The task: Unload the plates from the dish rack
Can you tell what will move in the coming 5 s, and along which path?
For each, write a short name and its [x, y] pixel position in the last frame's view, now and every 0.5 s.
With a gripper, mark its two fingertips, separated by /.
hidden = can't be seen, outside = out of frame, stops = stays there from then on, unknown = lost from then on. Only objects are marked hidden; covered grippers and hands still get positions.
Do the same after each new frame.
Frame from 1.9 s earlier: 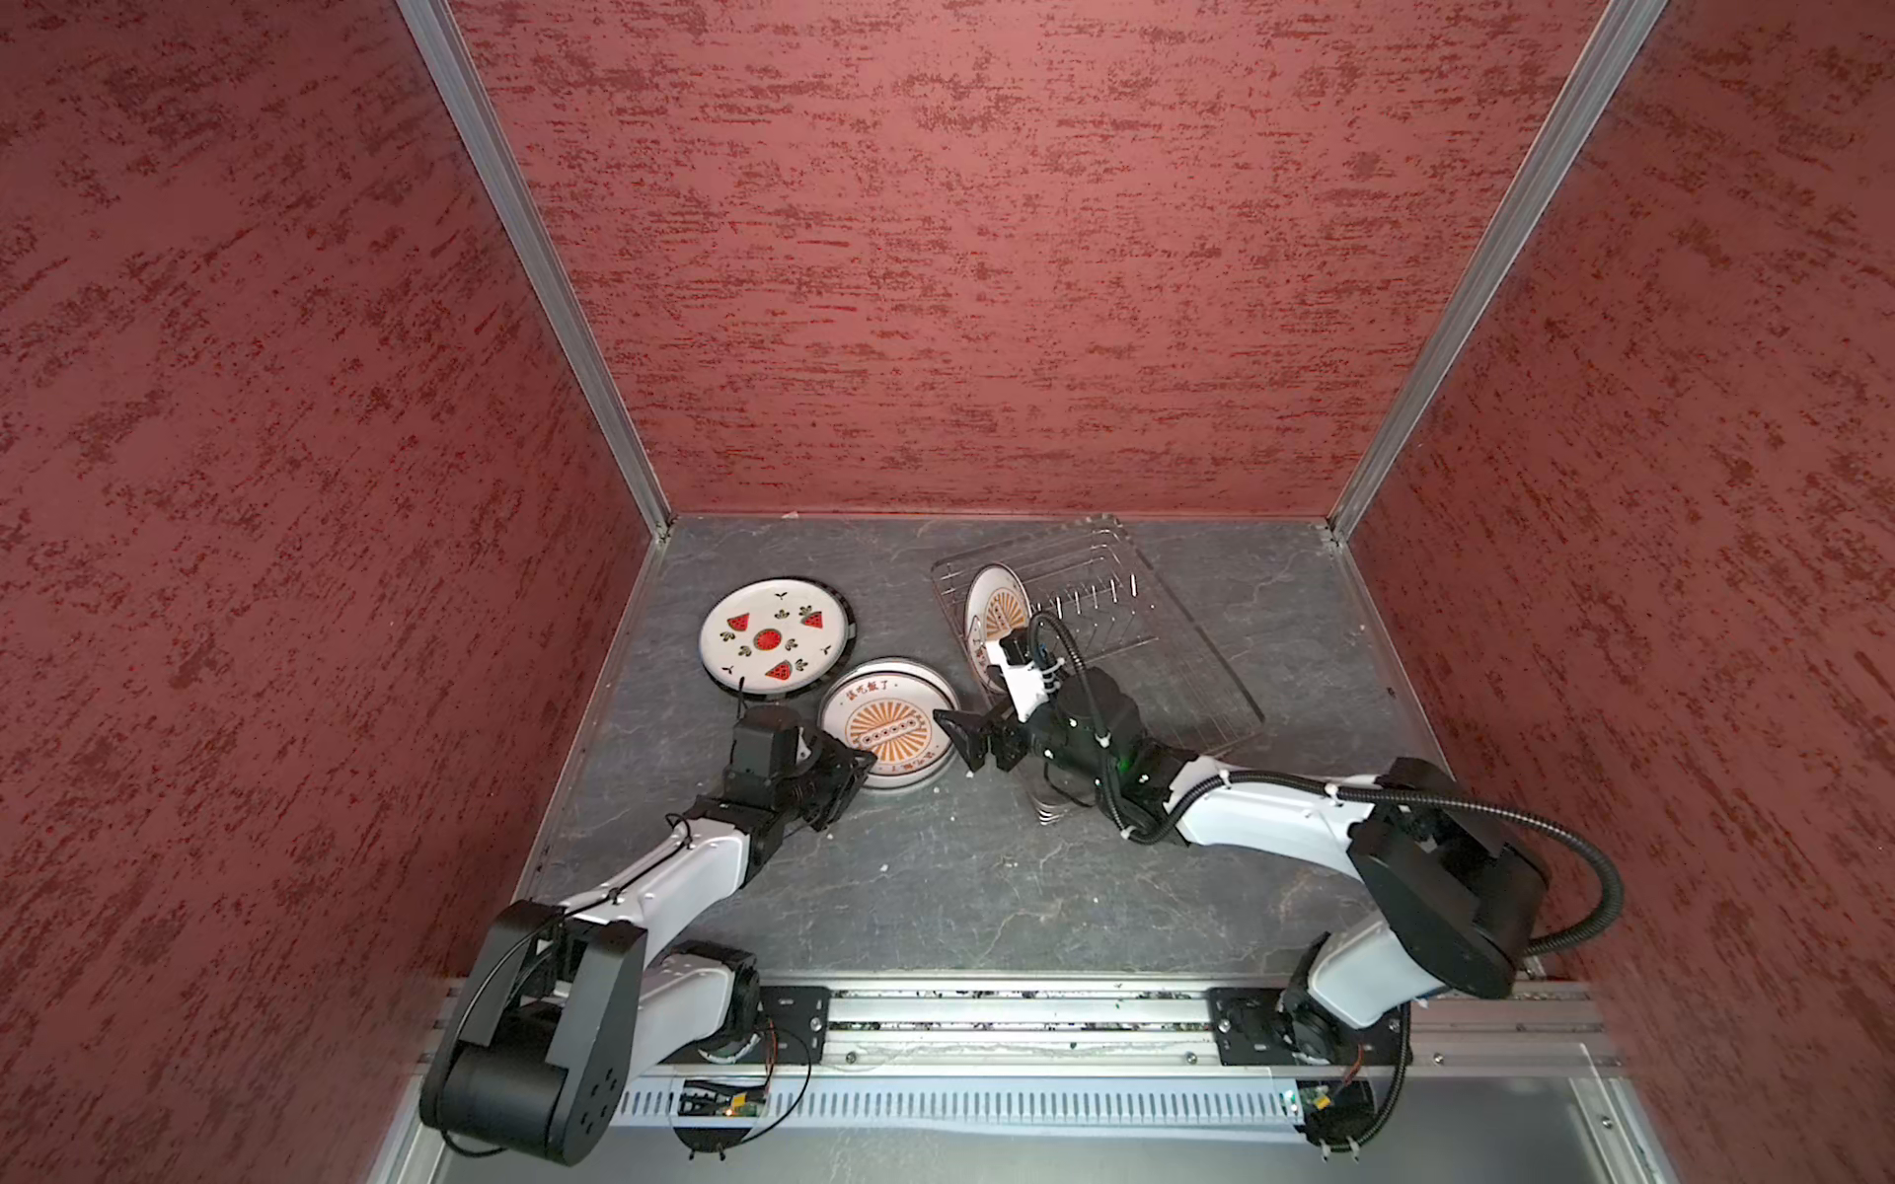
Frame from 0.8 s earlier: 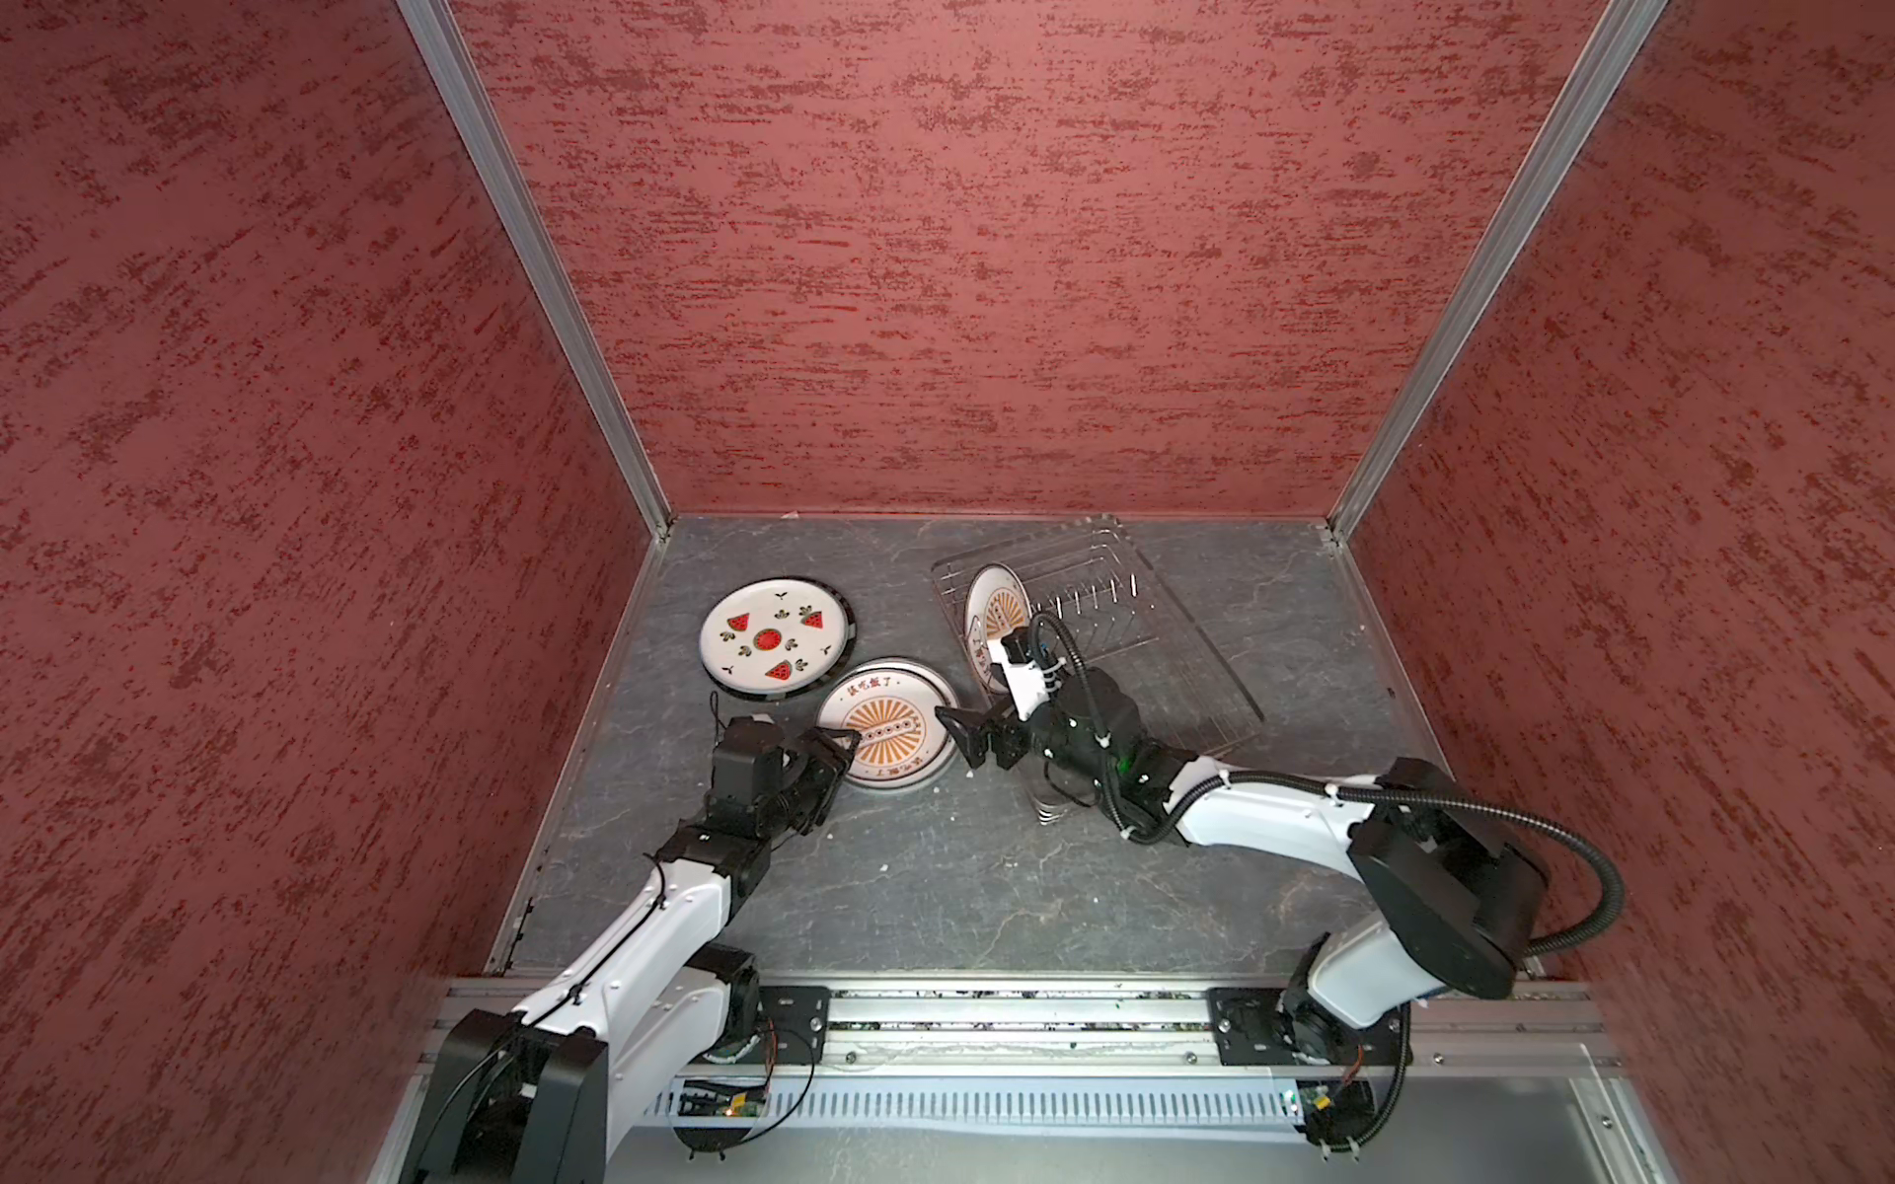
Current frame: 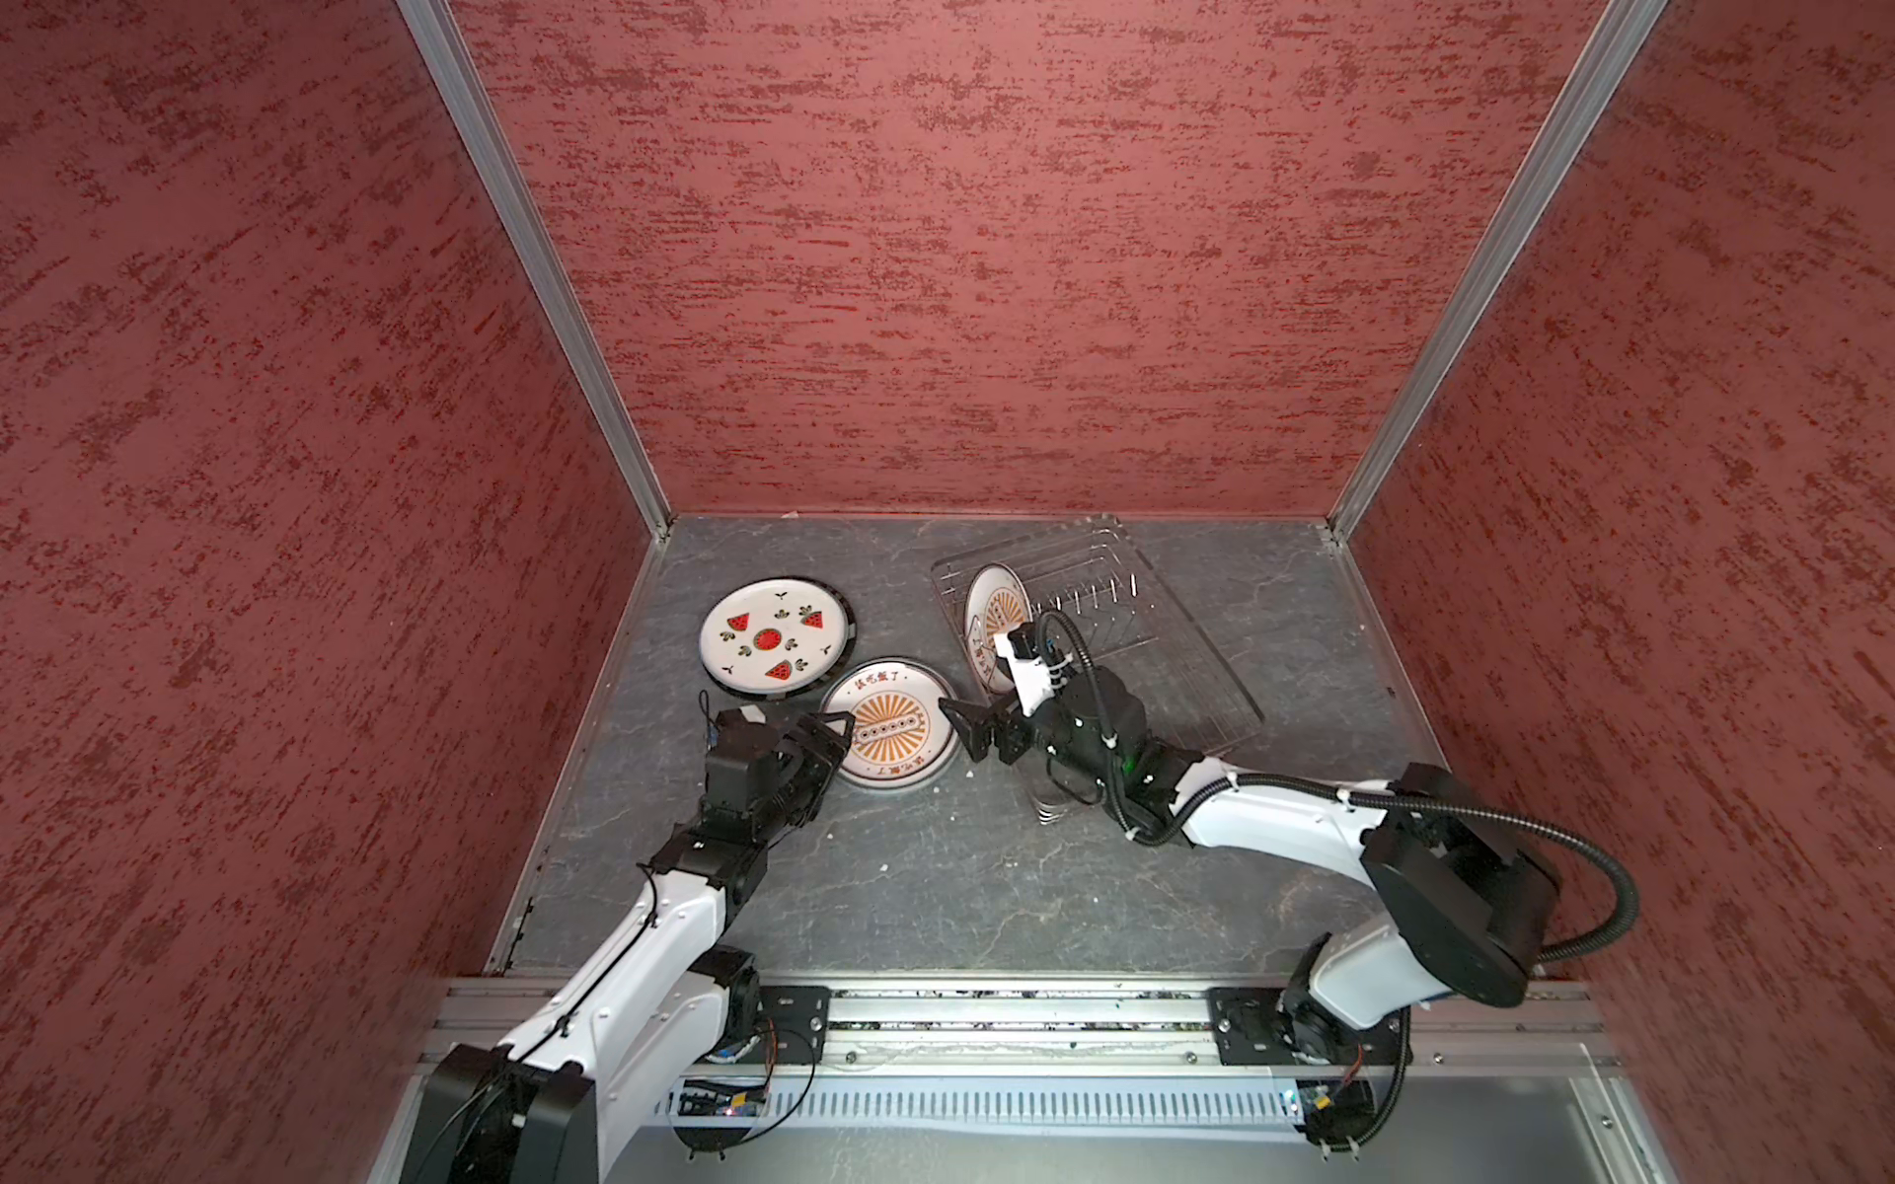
robot's left gripper: [829, 763]/[852, 717] [837, 757]/[870, 719] [874, 725]/[911, 730] [884, 728]/[921, 739] stops
robot's right gripper: [940, 702]/[995, 663] [966, 696]/[1026, 664] [1006, 651]/[1071, 639] [1017, 596]/[1071, 597] [1014, 608]/[1040, 608] [1019, 614]/[1035, 614] [1019, 612]/[1034, 612] [1019, 617]/[1026, 617] [1018, 614]/[1024, 613] [1026, 592]/[1032, 591] [1055, 599]/[1061, 598]

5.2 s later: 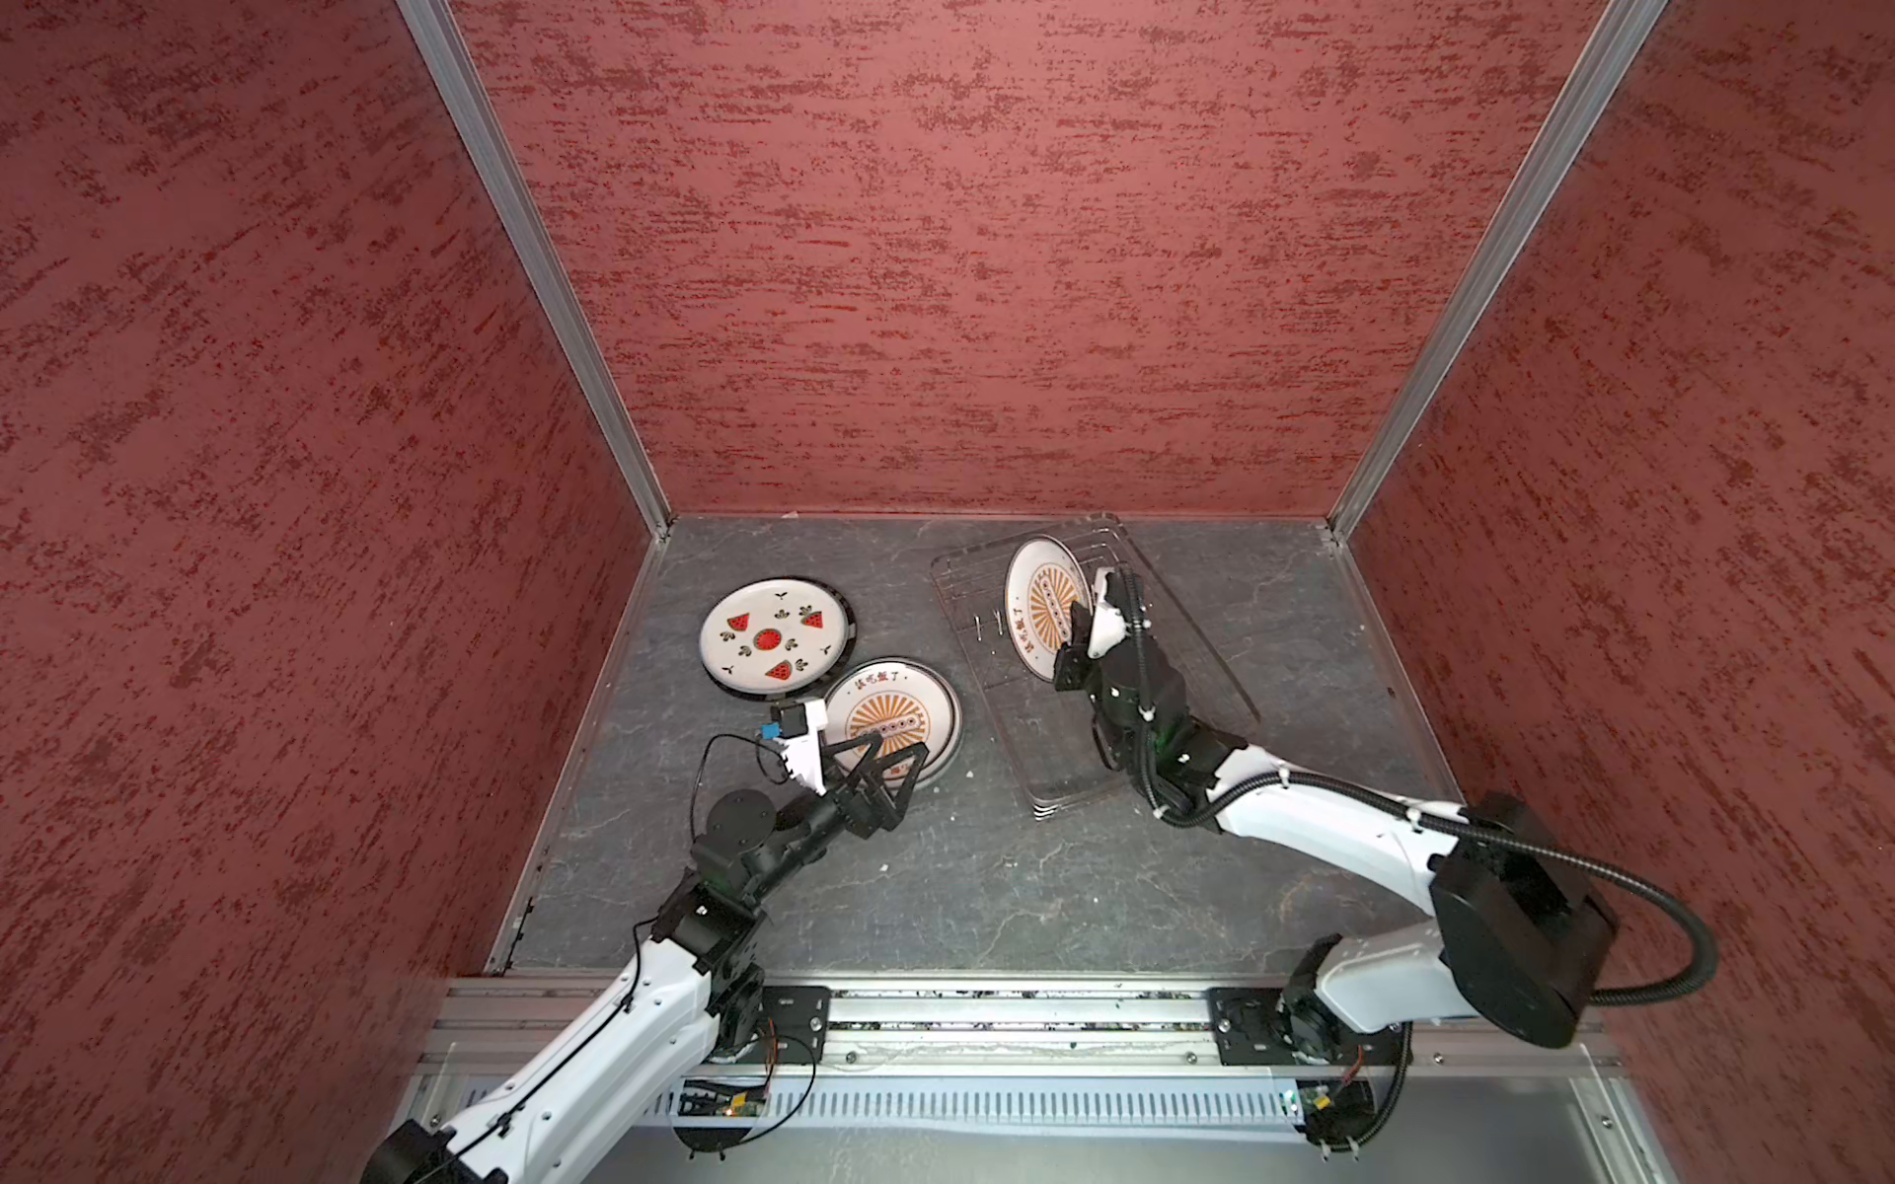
white plate with orange sunburst pattern: [1045, 607] [1040, 646] [1017, 687] [996, 720] [984, 725] [973, 722] [968, 722] [968, 721] [964, 715] [950, 707] [903, 693]
robot's left gripper: [883, 736]/[925, 749] [895, 737]/[936, 755] [914, 731]/[948, 763] [903, 725]/[940, 757] [929, 746]/[949, 765] [941, 752]/[950, 762] [943, 754]/[946, 757] [945, 756]/[947, 758] [939, 751]/[941, 753] [931, 746]/[933, 747] [890, 736]/[893, 736]
robot's right gripper: [1076, 605]/[1083, 605] [1108, 642]/[1112, 641] [1077, 671]/[1079, 669] [1027, 701]/[1029, 697] [1023, 704]/[1025, 700] [1011, 701]/[1013, 696] [1005, 696]/[1006, 691] [1003, 700]/[1006, 691] [989, 724]/[1008, 671] stops

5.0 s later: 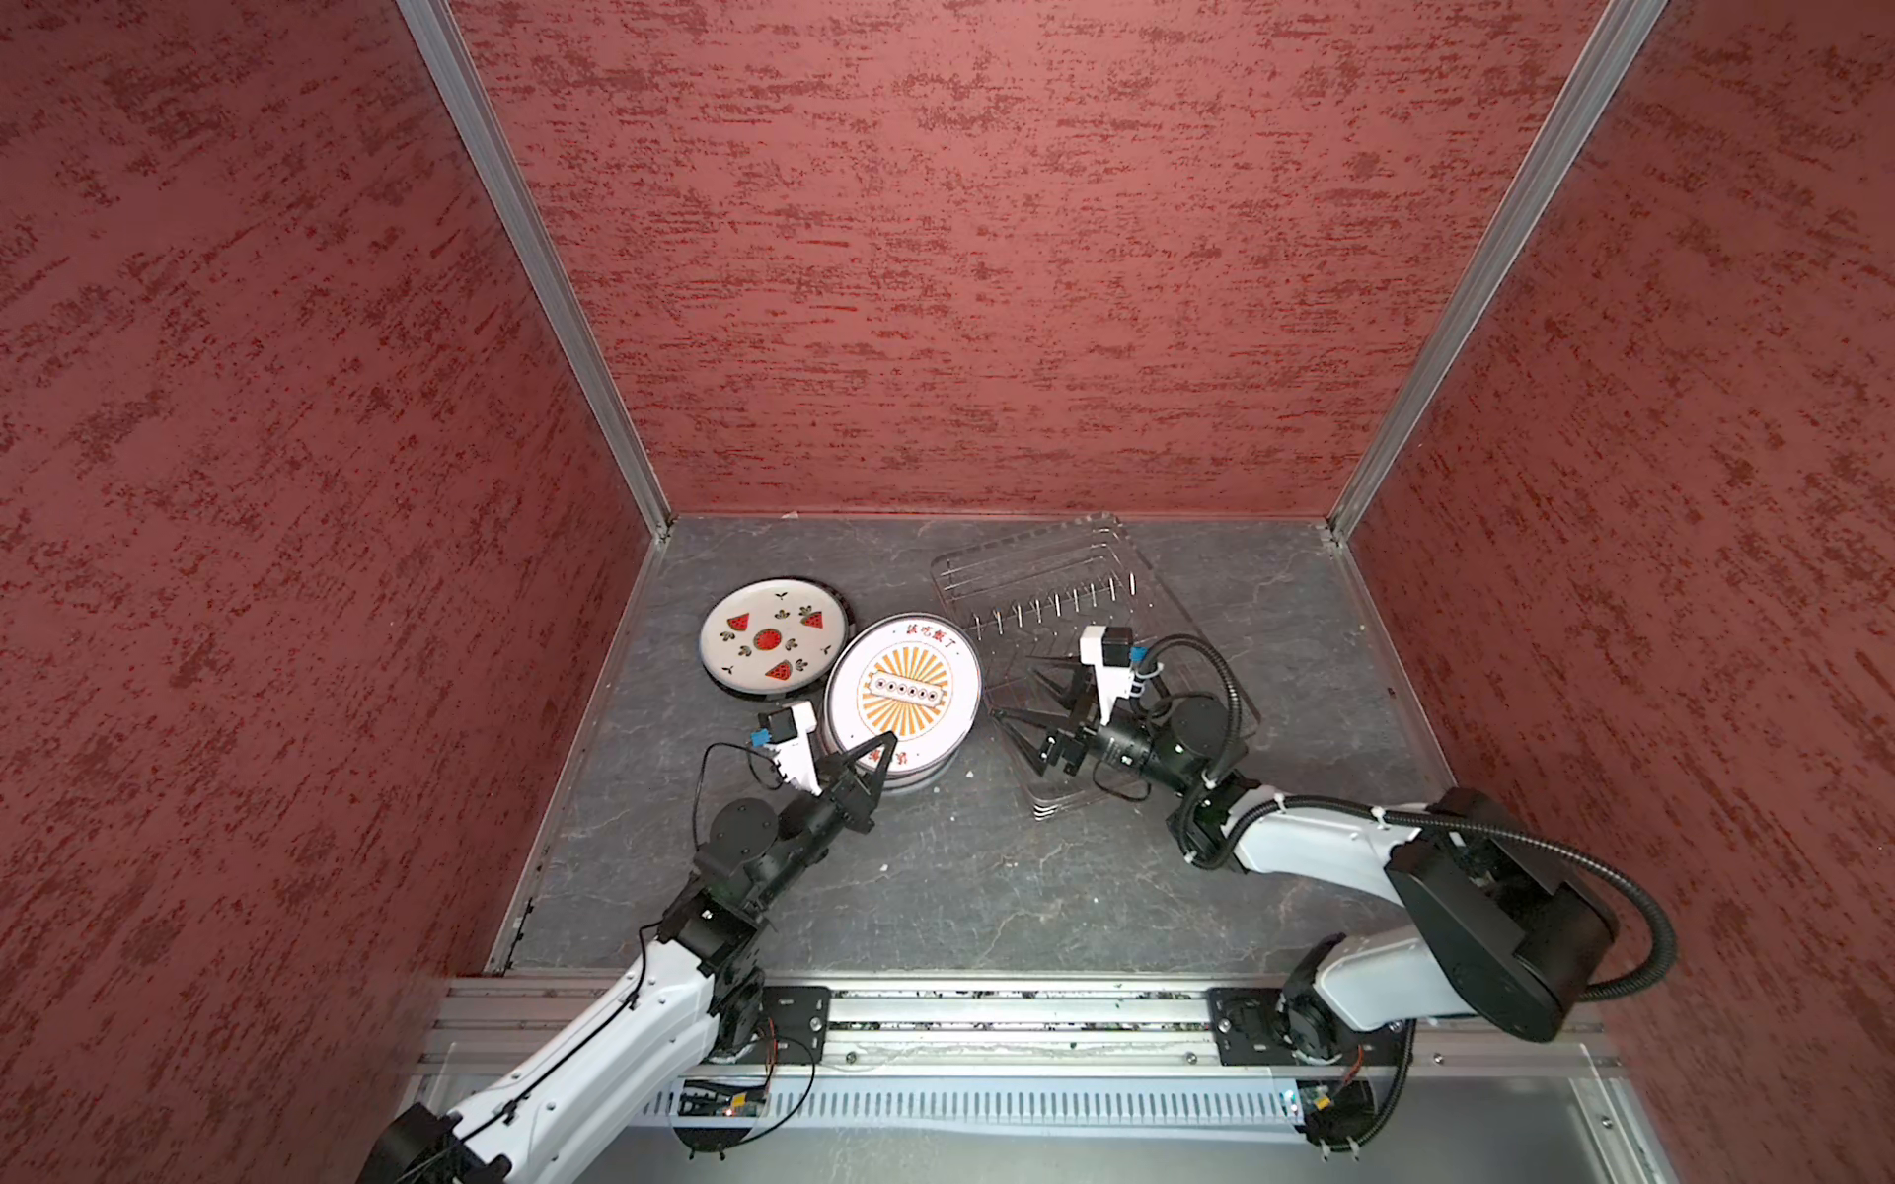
robot's left gripper: [890, 736]/[893, 736] [865, 743]/[867, 741] [871, 758]/[873, 755] [872, 749]/[874, 746] [872, 754]/[874, 751] [861, 764]/[879, 734] [857, 768]/[886, 733] [854, 764]/[883, 728] [857, 772]/[888, 735] [847, 767]/[882, 732] [821, 745]/[870, 713]
robot's right gripper: [991, 709]/[1018, 663] [951, 712]/[992, 664] [922, 724]/[968, 672] [917, 725]/[966, 673] [919, 725]/[969, 674] [920, 725]/[971, 674] [919, 724]/[971, 673] [919, 719]/[973, 668] [920, 717]/[975, 668] [921, 715]/[976, 666] [976, 669]/[1041, 633]

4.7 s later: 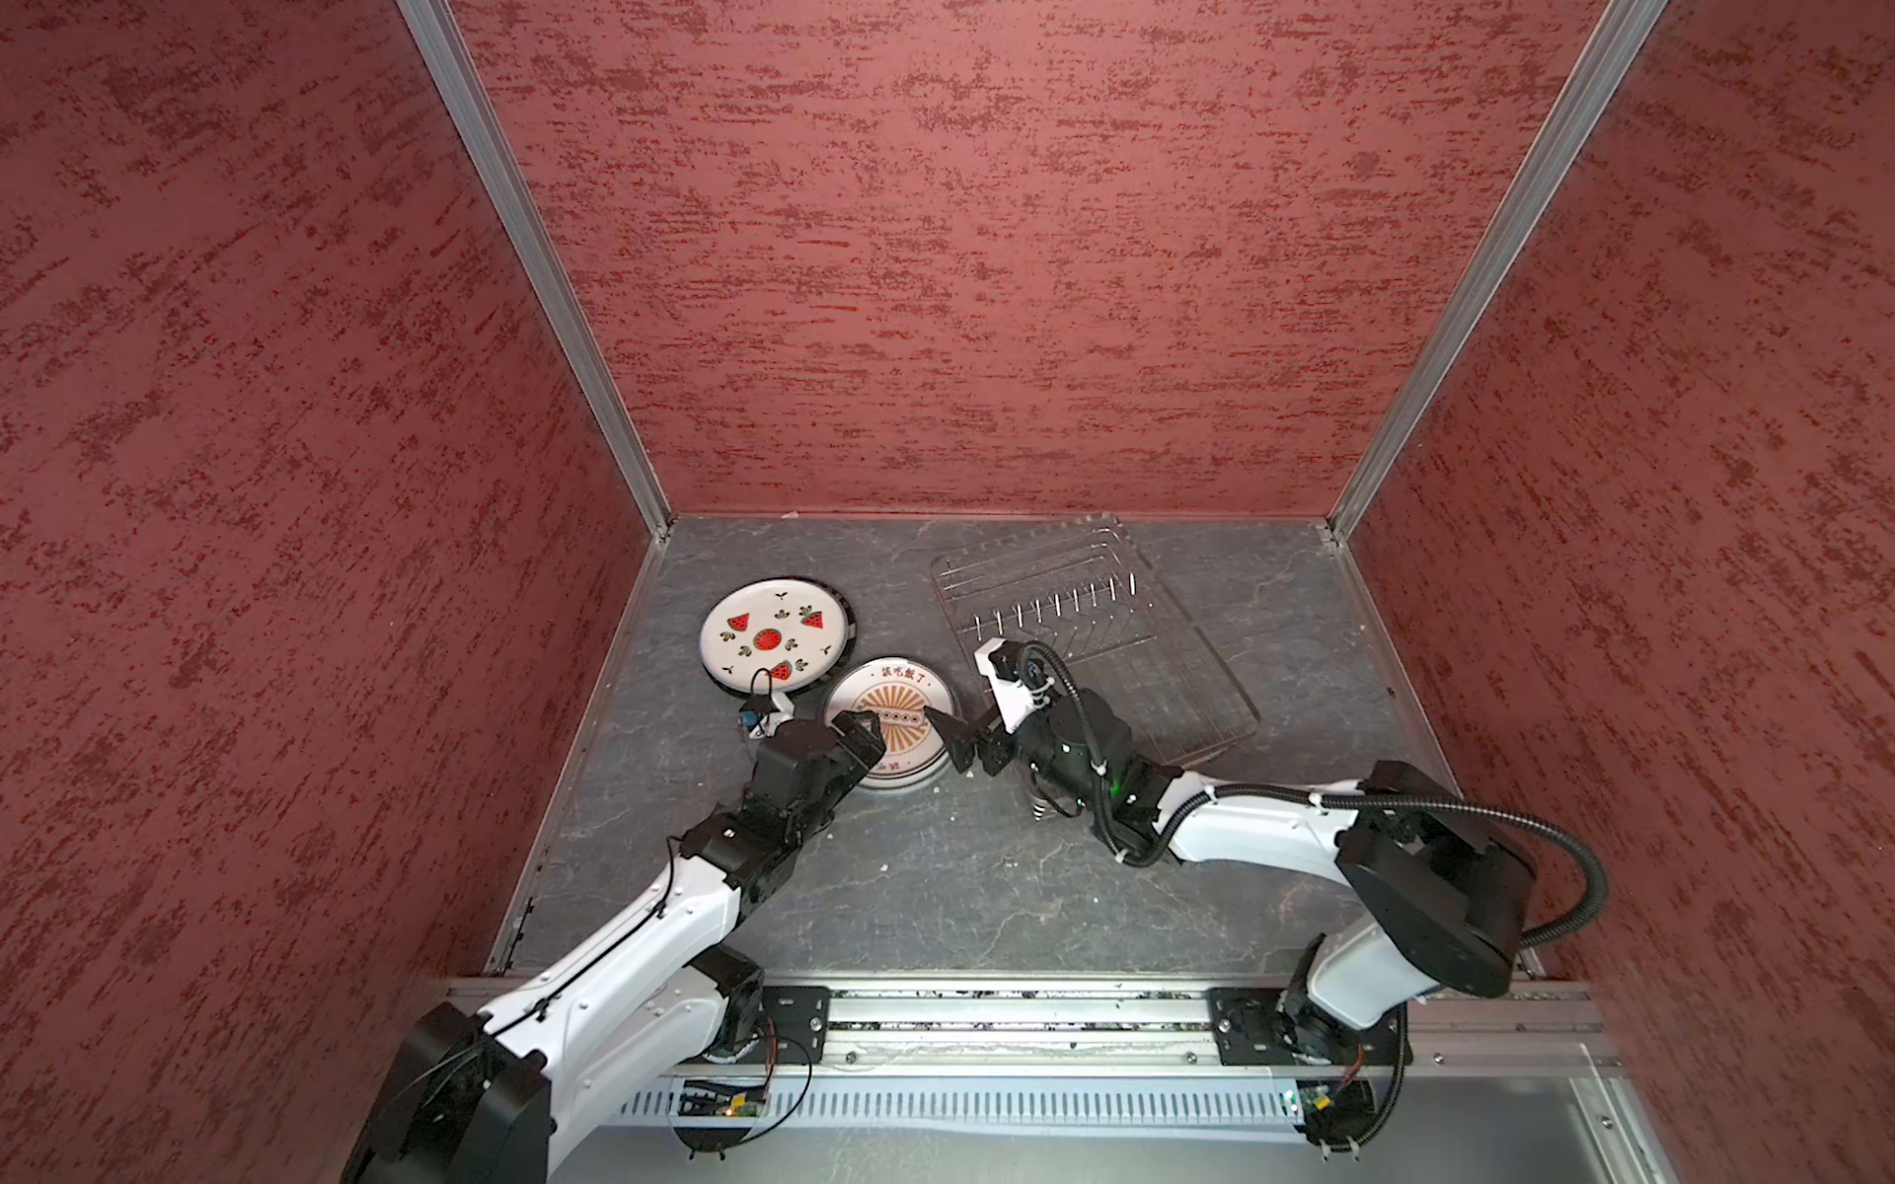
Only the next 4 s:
robot's left gripper: [835, 757]/[875, 717] [815, 695]/[865, 673] [676, 642]/[749, 599] [625, 725]/[693, 675] [650, 735]/[711, 686] [682, 689]/[749, 656] [709, 672]/[780, 653] [727, 658]/[797, 653] [744, 658]/[813, 656]
robot's right gripper: [926, 710]/[984, 663] [1080, 587]/[1149, 578] [1295, 587]/[1358, 628] [1302, 670]/[1371, 706] [1276, 663]/[1348, 691] [1262, 646]/[1334, 667] stops

